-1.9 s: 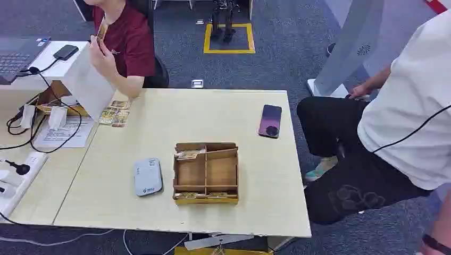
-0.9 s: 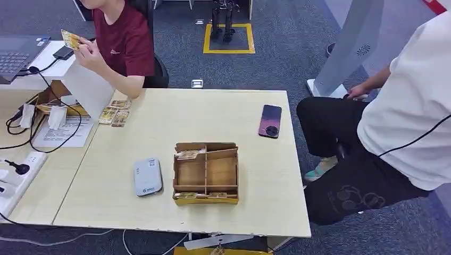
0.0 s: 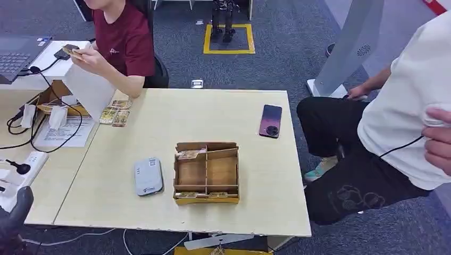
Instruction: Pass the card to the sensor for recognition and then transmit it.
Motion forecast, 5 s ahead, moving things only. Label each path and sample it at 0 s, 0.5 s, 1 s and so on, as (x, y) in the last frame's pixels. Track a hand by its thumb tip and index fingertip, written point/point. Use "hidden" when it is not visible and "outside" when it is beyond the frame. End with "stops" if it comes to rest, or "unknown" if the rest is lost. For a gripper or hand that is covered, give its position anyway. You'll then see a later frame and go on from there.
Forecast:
yellow picture card: (73, 53) (94, 69) (84, 132) (77, 155) (75, 167) (91, 172) (118, 184) (139, 178) (144, 169) (139, 170) (133, 172)
white handheld controller: (440, 115) (394, 133) (390, 138) (393, 140) (398, 137) (404, 120) (394, 110) (363, 115) (352, 124) (346, 140) (345, 146)
black smartphone: hidden hidden hidden hidden hidden hidden hidden hidden (89, 40) (75, 37) (70, 35)
five-fingered robot hand: (27, 188)/(0, 163) (91, 182)/(51, 149) (85, 180)/(58, 146) (79, 177)/(65, 152) (77, 174)/(72, 159) (86, 176)/(83, 165) (110, 184)/(108, 175) (130, 182)/(127, 170) (136, 173)/(132, 162) (130, 173)/(126, 163) (124, 175)/(120, 165)
right hand of person in red: (78, 51)/(72, 55) (100, 79)/(90, 86) (96, 126)/(93, 133) (92, 144)/(92, 150) (89, 143)/(90, 148) (94, 94)/(92, 99) (87, 51)/(83, 55) (106, 43)/(103, 49) (102, 20)/(100, 25) (90, 42)/(86, 43) (82, 43)/(75, 42)
right hand of person in white, with watch: (438, 110)/(427, 112) (392, 129)/(378, 131) (388, 136)/(372, 137) (391, 138)/(376, 141) (398, 135)/(381, 139) (405, 115)/(383, 121) (394, 102)/(373, 112) (362, 106)/(345, 119) (350, 115)/(335, 128) (343, 130)/(330, 144) (341, 137)/(329, 151)

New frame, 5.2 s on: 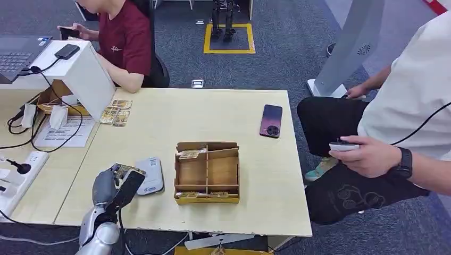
yellow picture card: (130, 173) (133, 175) (133, 174) (132, 173) (120, 151) (109, 127) (104, 112) (104, 110) (115, 93) (99, 77) (95, 90)
white handheld controller: (345, 147) (352, 136) (352, 129) (356, 120) (346, 100) (333, 81) (315, 74) (318, 74) (353, 72) (399, 73) (403, 81)
five-fingered robot hand: (122, 176)/(118, 166) (124, 178)/(120, 168) (124, 177)/(119, 167) (123, 176)/(118, 167) (111, 153)/(104, 146) (100, 130)/(90, 125) (97, 114)/(84, 109) (98, 112)/(84, 106) (110, 115)/(81, 97) (139, 143)/(110, 106) (167, 185)/(159, 143)
right hand of person in red: (80, 40)/(71, 38) (76, 39)/(66, 36) (78, 39)/(70, 34) (79, 39)/(70, 34) (79, 38)/(70, 33) (79, 34)/(72, 31) (89, 34)/(90, 42) (112, 98)/(122, 113) (127, 90)/(125, 98) (103, 72)/(99, 78) (94, 82)/(91, 88)
left hand of person in red: (71, 27)/(58, 27) (74, 23)/(58, 23) (75, 24)/(59, 23) (75, 25)/(59, 25) (75, 25)/(60, 25) (74, 27)/(60, 27) (72, 36)/(61, 38) outside (75, 39)/(71, 41) (71, 37)/(63, 39) (70, 33)/(58, 35)
right hand of person in white, with watch: (341, 138)/(329, 152) (349, 127)/(335, 140) (350, 120)/(335, 133) (355, 111)/(338, 123) (345, 90)/(328, 102) (332, 72)/(314, 82) (314, 66)/(296, 74) (317, 66)/(298, 74) (360, 68)/(332, 70) (404, 69)/(383, 68) (405, 75)/(391, 73)

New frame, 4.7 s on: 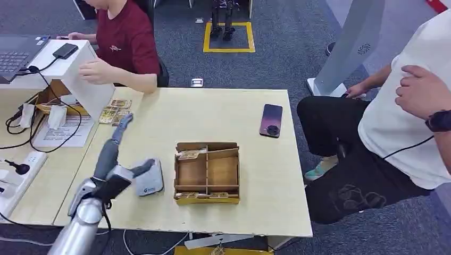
yellow picture card: (85, 74) (102, 101) (108, 113) (107, 118) (106, 122) (108, 118) (107, 115) (107, 113) (108, 112) hidden hidden
white handheld controller: (414, 75) (395, 84) (384, 89) (384, 90) (383, 90) (373, 92) (367, 95) (369, 93) (370, 92) (377, 82) (382, 75)
five-fingered robot hand: (153, 161)/(131, 115) (177, 200)/(177, 162) (181, 209)/(193, 178) (177, 206)/(190, 177) (181, 212)/(195, 182) (185, 215)/(199, 183) (184, 212)/(199, 182) (183, 212)/(199, 182) (184, 202)/(191, 191) (185, 201)/(190, 194) (185, 198)/(190, 191)
right hand of person in red: (83, 66)/(79, 72) (101, 92)/(99, 99) (108, 104)/(107, 110) (107, 107)/(105, 115) (103, 113)/(105, 121) (103, 111)/(102, 117) (102, 112)/(105, 121) (101, 110)/(105, 120) (98, 109)/(101, 119) (105, 98)/(99, 112) (104, 95)/(99, 108)
left hand of person in red: (69, 35)/(57, 37) (71, 32)/(59, 33) (72, 31)/(61, 31) (72, 34)/(61, 34) (72, 35)/(61, 37) (72, 36)/(62, 37) (74, 36)/(68, 39) stops
right hand of person in white, with watch: (416, 70)/(402, 68) (397, 78)/(384, 77) (386, 84)/(373, 82) (387, 84)/(374, 83) (386, 84)/(374, 83) (377, 86)/(364, 86) (370, 88)/(357, 89) (370, 89)/(358, 92) (371, 89)/(358, 94) (378, 79)/(365, 82) (384, 73)/(370, 75)

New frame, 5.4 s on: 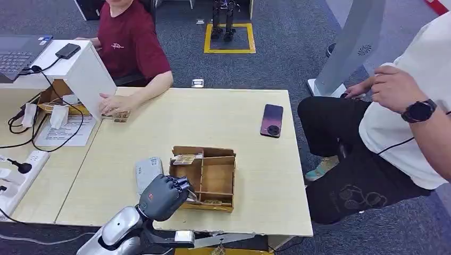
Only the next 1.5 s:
thin picture card: (187, 193) (185, 182) (178, 154) (153, 134)
white handheld controller: (386, 70) (368, 58) (342, 64) (333, 71)
five-fingered robot hand: (185, 195)/(190, 187) (182, 184)/(186, 175) (168, 150)/(172, 145) (148, 133)/(151, 127)
right hand of person in red: (101, 94)/(100, 106) (110, 101)/(108, 113) (134, 106)/(139, 115) (140, 117)/(149, 124)
right hand of person in white, with watch: (388, 69)/(374, 70) (370, 57)/(355, 58) (346, 64)/(330, 65) (337, 71)/(320, 73)

